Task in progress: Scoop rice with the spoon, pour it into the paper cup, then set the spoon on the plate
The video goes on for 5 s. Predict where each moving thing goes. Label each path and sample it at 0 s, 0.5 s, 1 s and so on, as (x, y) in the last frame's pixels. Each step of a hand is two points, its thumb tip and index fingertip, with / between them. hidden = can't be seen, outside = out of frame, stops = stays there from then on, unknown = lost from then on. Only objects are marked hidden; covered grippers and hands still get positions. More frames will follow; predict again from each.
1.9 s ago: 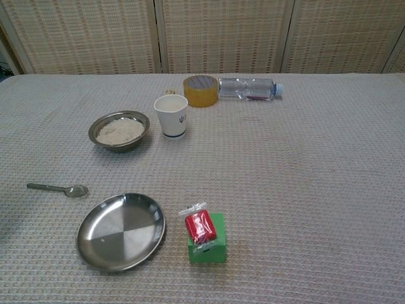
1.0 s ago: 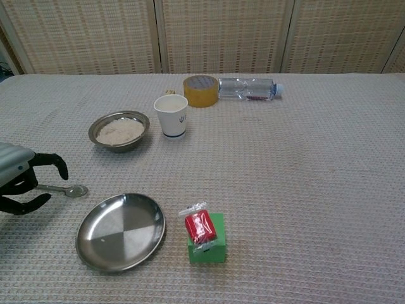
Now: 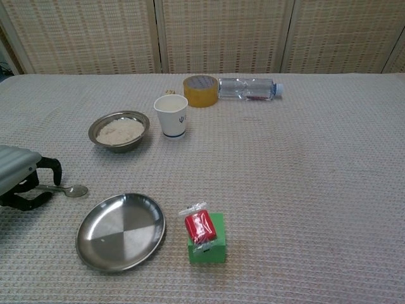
metal spoon: (60, 189) (58, 190) (55, 187) (56, 151) (73, 124) (91, 118) (97, 115) (98, 118) (100, 122) (102, 126) (101, 129)
left robot hand: (51, 194)/(58, 185) (51, 192)/(53, 187) (46, 189)/(49, 184) (46, 153)/(49, 147) (63, 123)/(66, 119) (79, 116)/(81, 111) (86, 111)/(89, 106) (90, 113)/(94, 108) (91, 118)/(95, 113) (93, 122)/(96, 118) (91, 126)/(95, 121)

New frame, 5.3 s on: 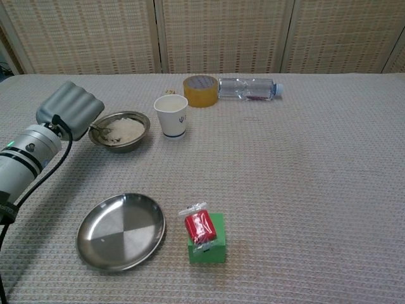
metal spoon: (99, 129) (98, 127) (94, 112) (108, 96) (131, 93) (147, 95) (152, 92) (158, 93) (165, 95) (167, 89) (163, 87)
left robot hand: (87, 127)/(90, 122) (86, 126)/(90, 121) (84, 113)/(86, 108) (98, 97)/(100, 92) (119, 93)/(121, 88) (135, 94)/(136, 90) (140, 90)/(143, 85) (147, 89)/(151, 85) (155, 90)/(159, 86) (158, 83)/(162, 79) (155, 81)/(160, 77)

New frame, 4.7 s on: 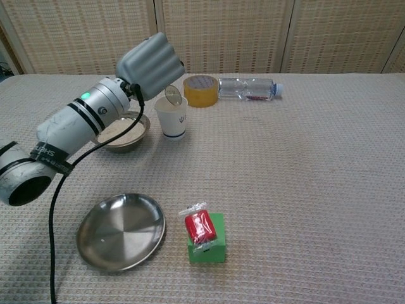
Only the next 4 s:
metal spoon: (166, 85) (160, 89) (154, 87) (150, 71) (141, 103) (130, 171) (128, 213) (130, 223) (130, 224)
left robot hand: (158, 79)/(162, 75) (154, 82)/(159, 79) (147, 80)/(152, 77) (140, 66)/(145, 61) (131, 101)/(136, 95) (122, 170)/(127, 164) (118, 208)/(133, 195) (99, 202)/(128, 165) outside

